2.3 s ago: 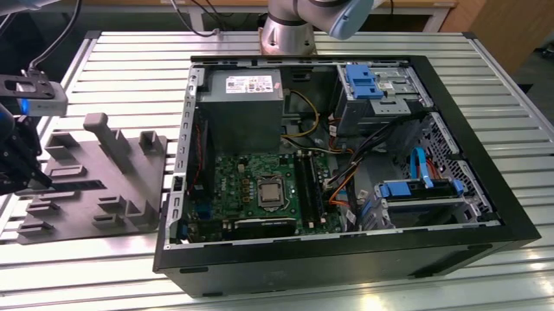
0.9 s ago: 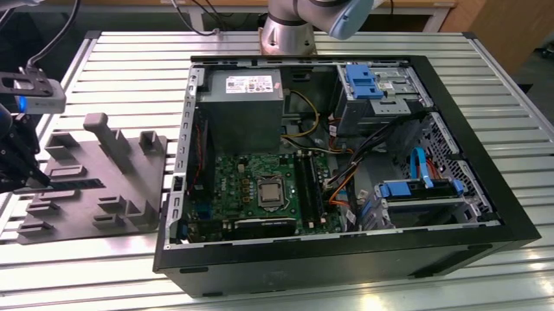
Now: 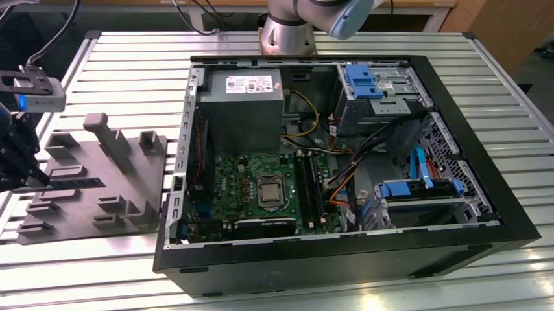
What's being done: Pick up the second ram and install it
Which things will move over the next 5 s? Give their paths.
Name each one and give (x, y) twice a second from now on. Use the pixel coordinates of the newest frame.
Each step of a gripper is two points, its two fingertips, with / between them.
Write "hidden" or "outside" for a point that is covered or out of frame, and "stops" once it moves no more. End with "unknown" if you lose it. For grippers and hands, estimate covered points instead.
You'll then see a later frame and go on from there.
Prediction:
RAM stick: (58, 185) (57, 184) (56, 182) (55, 181) (53, 179) (51, 178) (50, 177) (48, 176) (46, 174) (45, 173) (43, 171)
black robot gripper: (47, 180)/(46, 183) (46, 178)/(45, 182) (44, 177)/(43, 180) (42, 175)/(42, 179) (41, 174)/(40, 178) (39, 173)/(38, 176) (37, 172)/(37, 175) (36, 170)/(35, 174) (34, 169)/(33, 172) (32, 168)/(31, 171) (30, 166)/(29, 169)

